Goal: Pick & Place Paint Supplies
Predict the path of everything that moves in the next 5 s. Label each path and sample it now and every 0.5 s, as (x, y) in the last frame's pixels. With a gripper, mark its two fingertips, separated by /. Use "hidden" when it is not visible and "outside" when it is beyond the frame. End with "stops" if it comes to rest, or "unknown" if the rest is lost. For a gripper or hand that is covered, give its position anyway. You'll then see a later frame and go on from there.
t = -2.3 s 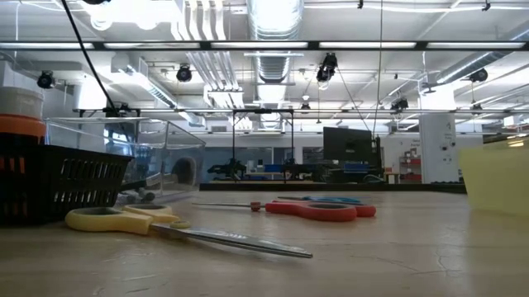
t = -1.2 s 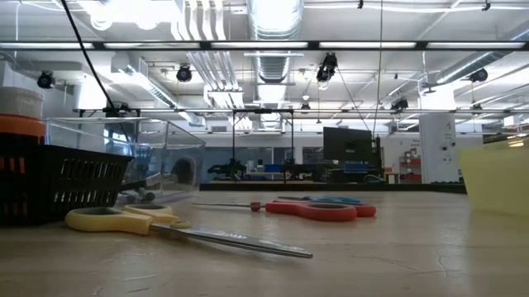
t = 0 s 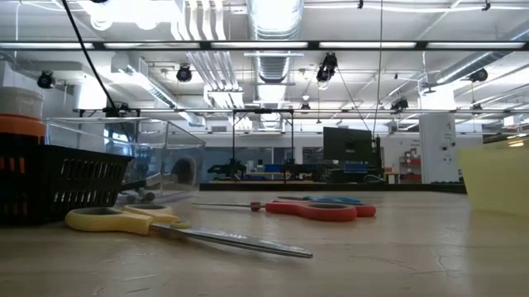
green paint bottle with white cap: hidden hidden hidden hidden (180, 2) (122, 36) (96, 68) (82, 97) (68, 126) (70, 135) (70, 145)
robot's left gripper: outside outside outside outside outside (115, 12)/(97, 3) (96, 47)/(74, 37) (94, 70)/(71, 61) (77, 98)/(53, 92) (82, 101)/(58, 95) (77, 120)/(52, 115)

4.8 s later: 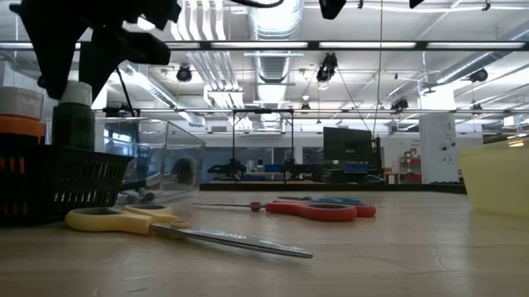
green paint bottle with white cap: (74, 137) (65, 156) stops
robot's left gripper: (85, 105)/(61, 99) (76, 123)/(52, 119) (78, 116)/(46, 110) (101, 66)/(80, 59) outside outside outside (226, 13)/(215, 15) outside outside outside
robot's right gripper: outside outside outside outside outside/(298, 0) outside outside/(305, 8) (335, 6)/(315, 50) (309, 106)/(312, 124) (300, 141)/(309, 148) (288, 183)/(300, 182)

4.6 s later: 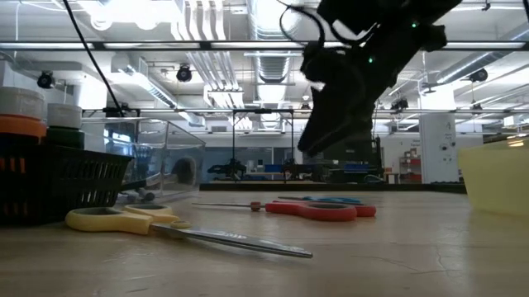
blue-handled scissors: (326, 200) (326, 200) (326, 200) (327, 198) (336, 183) (382, 123) hidden hidden hidden hidden hidden
robot's right gripper: (298, 149)/(307, 154) (286, 189)/(298, 188) (293, 207)/(305, 204) (298, 203)/(299, 203) (296, 183)/(297, 183) (330, 116)/(331, 116) (489, 71)/(489, 71) outside outside outside outside

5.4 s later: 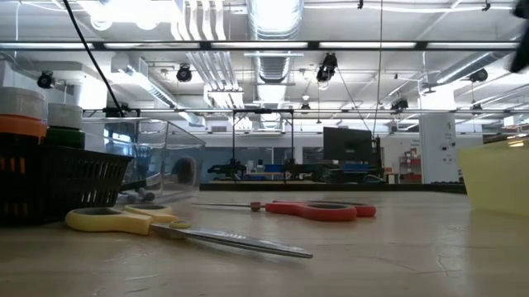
red-handled scissors: (299, 210) (299, 210) (299, 210) (299, 210) (302, 208) (315, 200) (328, 193) (338, 190) (334, 206) stops
robot's right gripper: outside/(525, 73) (356, 67)/(357, 77) (278, 109)/(280, 120) (242, 187)/(249, 187) (253, 216)/(261, 213) (265, 220)/(268, 219) (281, 207)/(281, 207) (297, 168)/(297, 168) (325, 176)/(325, 175) (398, 194)/(397, 194) (408, 202)/(397, 198)

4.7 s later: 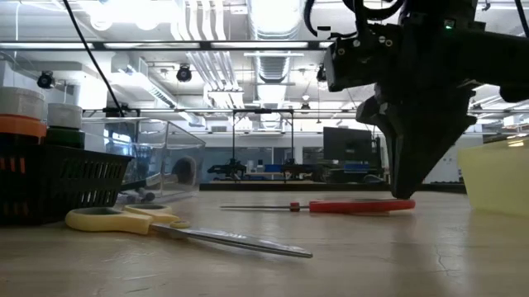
red-handled scissors: (334, 206) (334, 206) (334, 206) (334, 206) (338, 207) (353, 174) (370, 92) hidden hidden hidden hidden
robot's right gripper: (401, 199)/(401, 199) (412, 204)/(395, 198) (403, 208)/(387, 200) (403, 219)/(387, 210) (404, 232)/(393, 226) (390, 219)/(389, 219) (408, 97)/(407, 98) outside outside outside outside

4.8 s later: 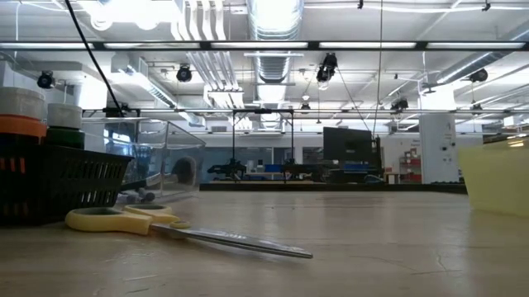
yellow-handled scissors: (169, 228) (169, 228) (169, 228) (169, 228) (169, 228) (169, 228) (181, 230) (209, 230) (297, 190) (372, 109) (398, 60)
robot's left gripper: outside (95, 1)/outside (102, 154)/(45, 153) (123, 183)/(83, 184) (125, 164)/(86, 162) (118, 191)/(77, 193) (109, 221)/(68, 228) (135, 237)/(108, 246) (219, 215)/(217, 217) (313, 142)/(313, 143) (348, 91)/(349, 92)

